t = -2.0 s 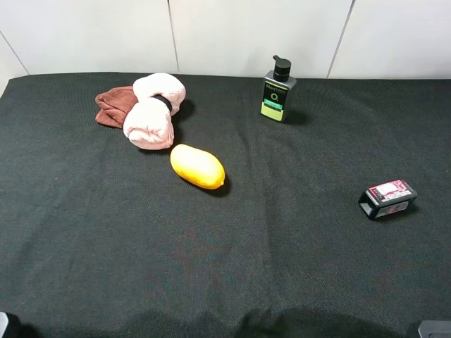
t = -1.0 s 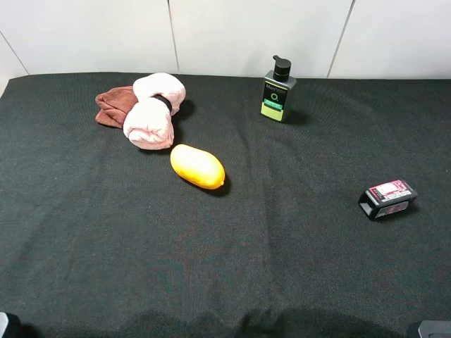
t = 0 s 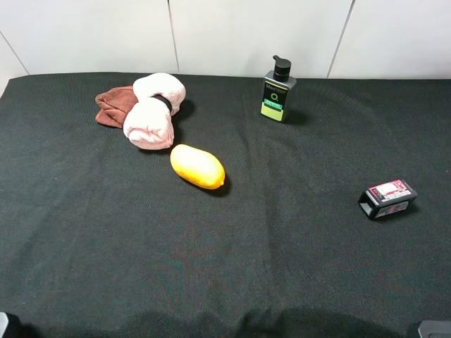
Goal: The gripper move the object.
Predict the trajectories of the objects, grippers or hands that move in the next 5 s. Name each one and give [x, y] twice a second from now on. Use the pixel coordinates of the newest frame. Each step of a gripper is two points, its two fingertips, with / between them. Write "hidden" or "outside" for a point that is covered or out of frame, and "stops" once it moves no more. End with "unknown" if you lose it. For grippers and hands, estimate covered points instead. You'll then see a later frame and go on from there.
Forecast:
black robot gripper: outside outside outside outside outside [44, 109]/[49, 104] [69, 116]/[75, 112] [108, 127]/[114, 124] [133, 132]/[138, 130] [141, 135]/[145, 133] [146, 137]/[149, 135]

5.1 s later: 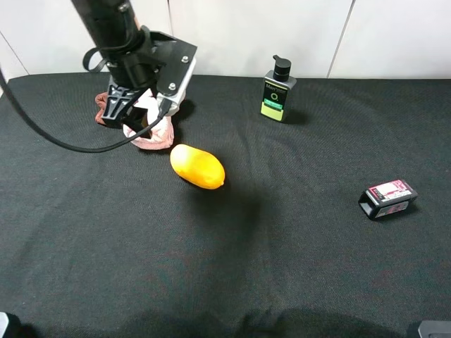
black robot gripper: [147, 138]/[151, 135] [170, 147]/[174, 143] [176, 158]/[183, 150] [179, 168]/[192, 153] [182, 175]/[198, 155] [185, 181]/[203, 157] [187, 184]/[205, 159] [188, 187]/[206, 161] [189, 189]/[207, 163] stops

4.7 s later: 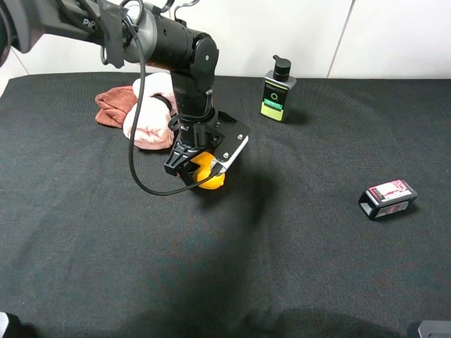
yellow mango: [198, 166] [198, 166] [198, 166] [198, 166] [199, 165] [199, 165] [200, 165] [200, 161] [200, 155] [199, 148] [205, 134]
black robot gripper: [191, 189]/[209, 163] [190, 189]/[208, 163] [191, 189]/[208, 163] [191, 188]/[208, 163] [192, 186]/[208, 161] [194, 186]/[208, 160] [197, 187]/[205, 158] [203, 183]/[202, 153] [208, 174]/[199, 148] [213, 166]/[197, 142] [222, 150]/[203, 129]

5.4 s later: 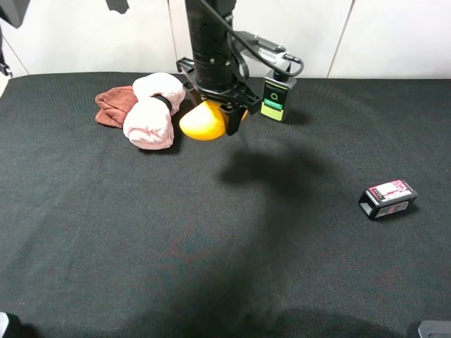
yellow mango: [213, 119] [234, 117] [256, 130] [279, 142] [298, 161] [315, 181] [323, 198] [320, 205] [317, 211] [314, 215] [313, 217]
black robot gripper: [232, 134]/[210, 115] [254, 134]/[231, 113] [277, 148]/[253, 126] [301, 162]/[276, 139] [321, 182]/[295, 157] [337, 203]/[310, 177] [342, 219]/[316, 194] [339, 225]/[314, 200] [335, 230]/[311, 205] [331, 233]/[308, 208] [329, 235]/[306, 211]

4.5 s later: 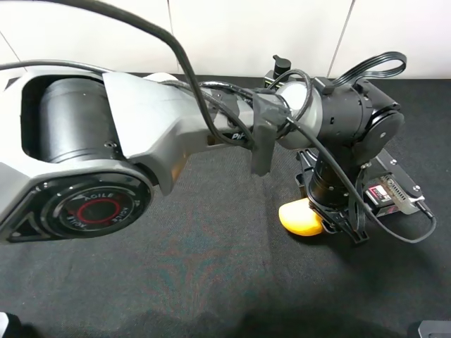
black robot gripper: [331, 233]/[308, 208] [329, 235]/[306, 211] [329, 236]/[307, 211] [331, 237]/[307, 210] [334, 239]/[306, 205] [335, 239]/[305, 203] [338, 230]/[308, 195] [349, 211]/[321, 179] [351, 173]/[333, 153] [335, 115]/[327, 106] [289, 52]/[285, 49]

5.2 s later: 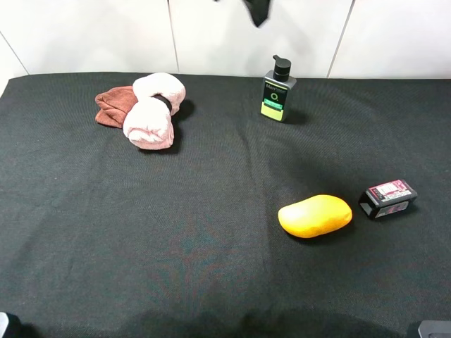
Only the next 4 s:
black robot gripper: [259, 27]/[256, 24] [149, 33]/[151, 29] outside outside outside outside outside outside outside

